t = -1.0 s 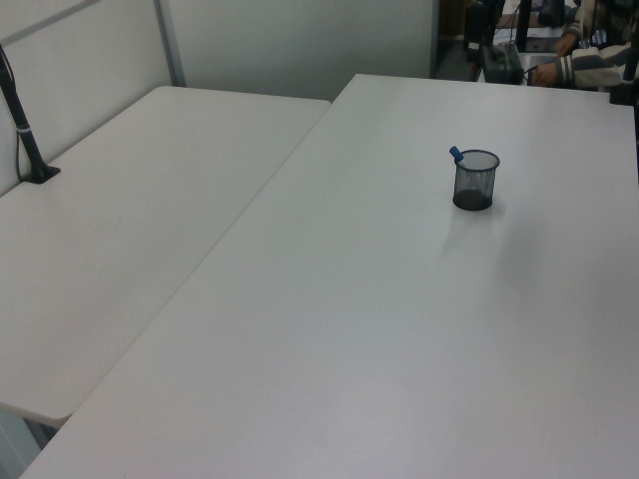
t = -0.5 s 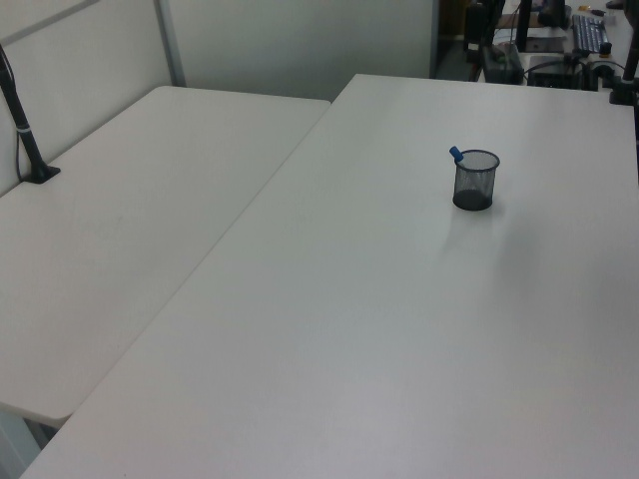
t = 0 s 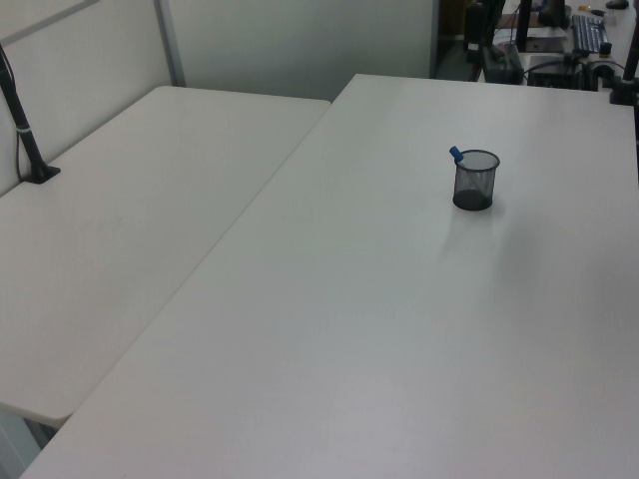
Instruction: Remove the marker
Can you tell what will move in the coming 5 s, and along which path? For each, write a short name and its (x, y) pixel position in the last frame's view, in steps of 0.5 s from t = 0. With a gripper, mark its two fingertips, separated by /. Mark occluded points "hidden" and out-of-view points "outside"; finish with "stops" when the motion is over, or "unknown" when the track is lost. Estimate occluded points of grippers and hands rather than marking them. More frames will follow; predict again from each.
blue and white marker: (467, 176) (467, 176) (467, 176) (467, 176) (467, 176) (467, 176) (468, 178) (466, 168) (458, 120) (436, 158) (412, 207)
gripper: (486, 46)/(473, 62) (486, 46)/(473, 62) (485, 45)/(476, 62) (495, 58)/(491, 79) (486, 102)/(480, 124) (464, 144)/(455, 160) (455, 155)/(453, 159) (451, 144)/(449, 147) (443, 90)/(440, 93) (421, 125)/(418, 127) (384, 193)/(380, 197)

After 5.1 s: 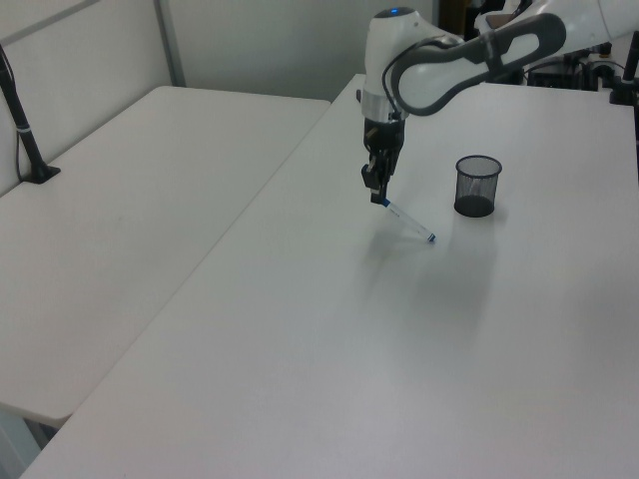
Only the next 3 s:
blue and white marker: (406, 219) (398, 229) (400, 225) (400, 226) (398, 229) (400, 227) (401, 224)
gripper: (380, 200)/(376, 203) (368, 220)/(364, 225) (368, 200)/(354, 218) (389, 145)/(371, 165) (445, 65)/(423, 80) (480, 34)/(458, 48) (495, 28)/(481, 42)

